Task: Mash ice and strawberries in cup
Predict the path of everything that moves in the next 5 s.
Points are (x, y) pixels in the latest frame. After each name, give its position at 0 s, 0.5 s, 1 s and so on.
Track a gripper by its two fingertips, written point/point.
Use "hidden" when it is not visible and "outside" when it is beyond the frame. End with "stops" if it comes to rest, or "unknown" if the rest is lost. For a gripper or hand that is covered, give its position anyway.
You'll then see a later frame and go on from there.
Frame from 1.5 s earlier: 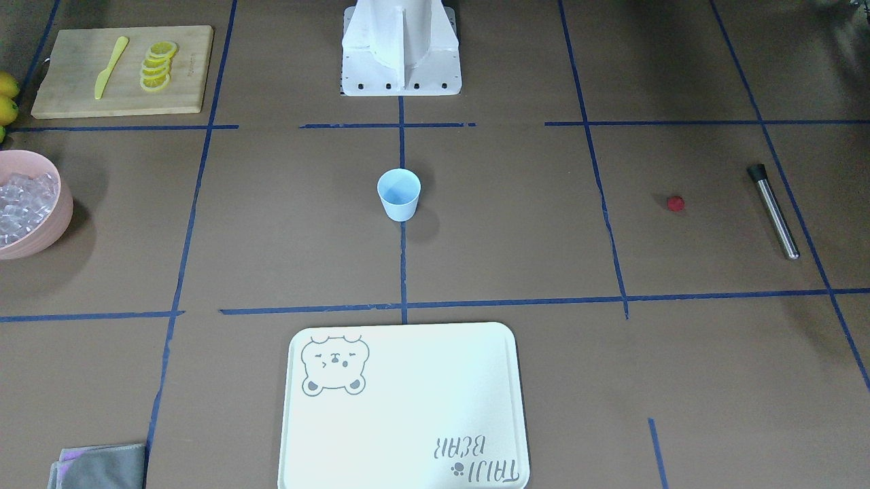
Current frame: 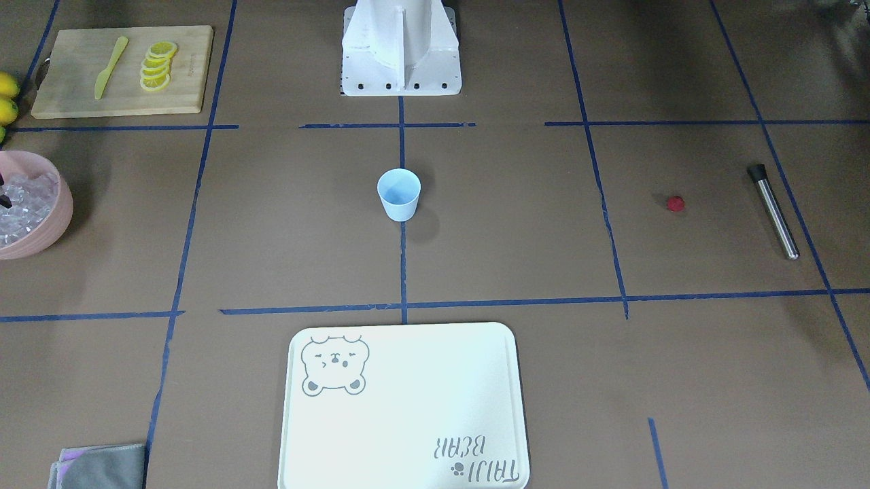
clear ice cube: hidden hidden hidden hidden hidden hidden hidden (133, 202) (250, 185) (368, 169) hidden
robot's right gripper: (13, 206)/outside (20, 203)/outside (27, 202)/outside (28, 200)/outside (24, 207)/(9, 216) (8, 204)/outside (23, 205)/(2, 212) (175, 197)/(156, 202) (327, 167)/(309, 169) (409, 171)/(392, 171) (414, 175)/(398, 174)

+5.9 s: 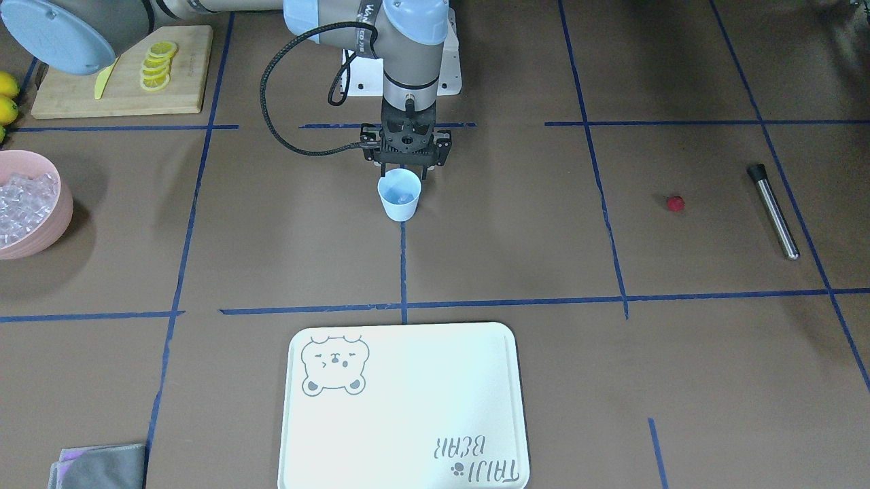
robot's right gripper: (427, 175)/(377, 172) (351, 195)/(295, 196) (180, 200)/(116, 212) (28, 182)/outside outside outside (5, 212)/outside (11, 202)/outside (12, 204)/outside (10, 206)/outside (7, 207)/outside

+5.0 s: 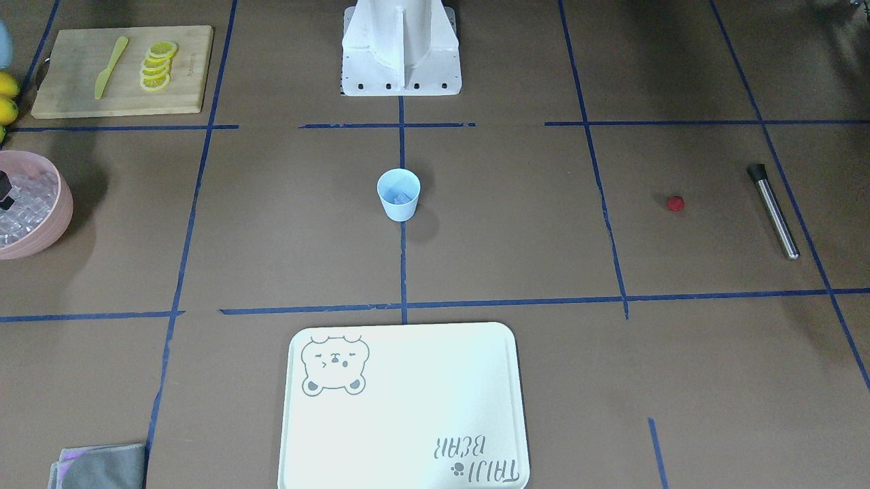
clear ice cube: hidden hidden (104, 233) (161, 226) (217, 218) (226, 215) (202, 215) (241, 200) (317, 177) (359, 173) (389, 177)
robot's left gripper: outside outside outside outside outside outside/(862, 139) outside/(860, 138) outside/(856, 130) stops
robot's right gripper: (8, 207)/outside (6, 216)/outside (113, 230)/(94, 235) (242, 211)/(224, 217) (258, 207)/(239, 213) (253, 211)/(234, 216) (211, 205)/(190, 209) (231, 205)/(211, 209) (324, 171)/(306, 175) (399, 169)/(382, 171) (411, 174)/(395, 176)

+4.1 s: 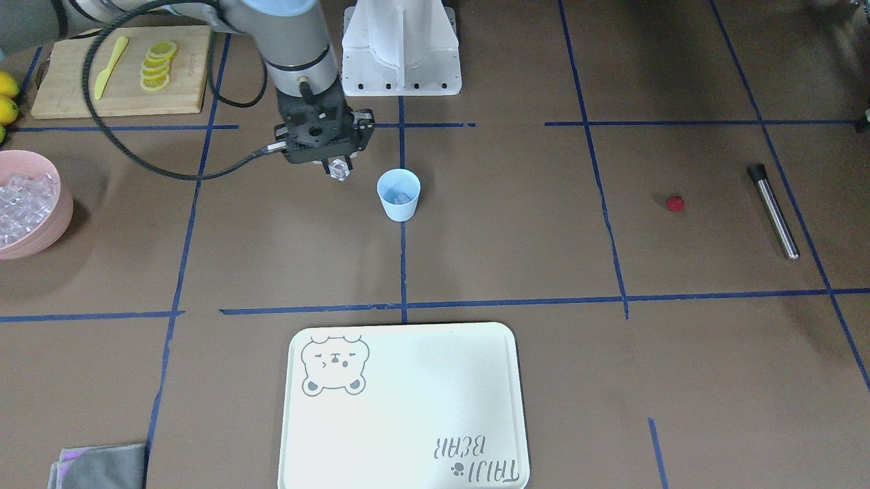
clear ice cube: (339, 170) (368, 174) (398, 178) (401, 187) (397, 197) stops
robot's right gripper: (350, 167)/(332, 170) (407, 170)/(390, 171) (412, 176)/(396, 178) (424, 173)/(384, 176) (414, 174)/(357, 177) (318, 180)/(256, 181) (174, 207)/(106, 214) (51, 199)/outside (13, 191)/outside (11, 191)/outside (26, 189)/outside

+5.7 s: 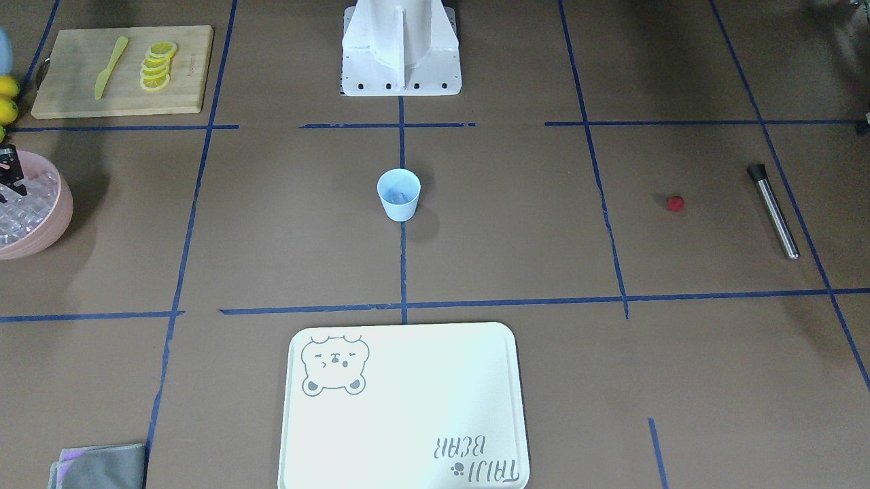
clear ice cube: hidden hidden hidden hidden (53, 214) (128, 178) (200, 160) (269, 162) (309, 162) (326, 160) (355, 157)
robot's right gripper: (28, 191)/(3, 200) (19, 188)/(5, 193) outside outside (120, 209)/(102, 214) (167, 168)/(149, 173) (203, 170)/(186, 175) (279, 174)/(264, 178) (327, 159)/(312, 162) (338, 162)/(323, 165) (368, 154)/(354, 157)

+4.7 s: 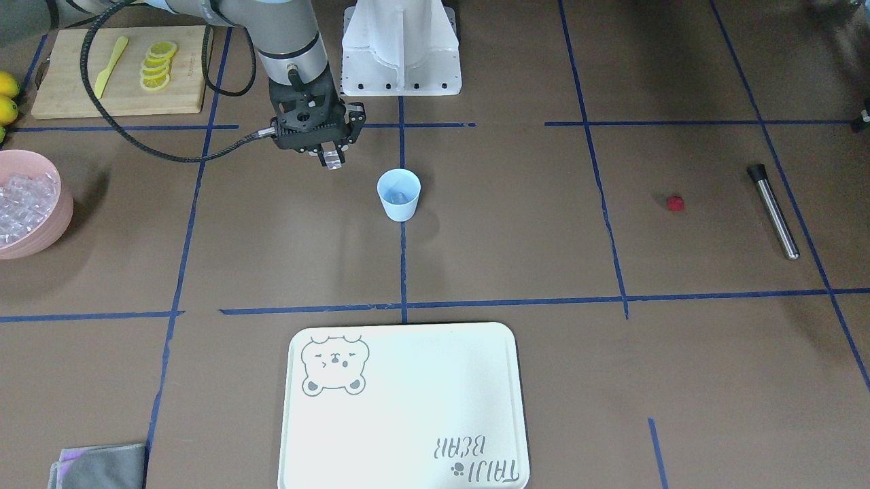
clear ice cube: (333, 159) (369, 155) (384, 169) (396, 185) (404, 194) stops
robot's left gripper: outside/(852, 130) outside/(852, 129) outside/(852, 129) outside/(852, 129) outside/(852, 129) outside/(852, 129) outside/(854, 130) outside/(857, 133) outside/(865, 146) outside/(835, 166) (781, 197)/(734, 189)
robot's right gripper: (348, 158)/(334, 160) (379, 157)/(365, 159) (404, 168)/(390, 170) (407, 179)/(394, 181) (421, 173)/(380, 179) (407, 191)/(355, 197) (274, 240)/(213, 253) (22, 238)/outside outside outside outside

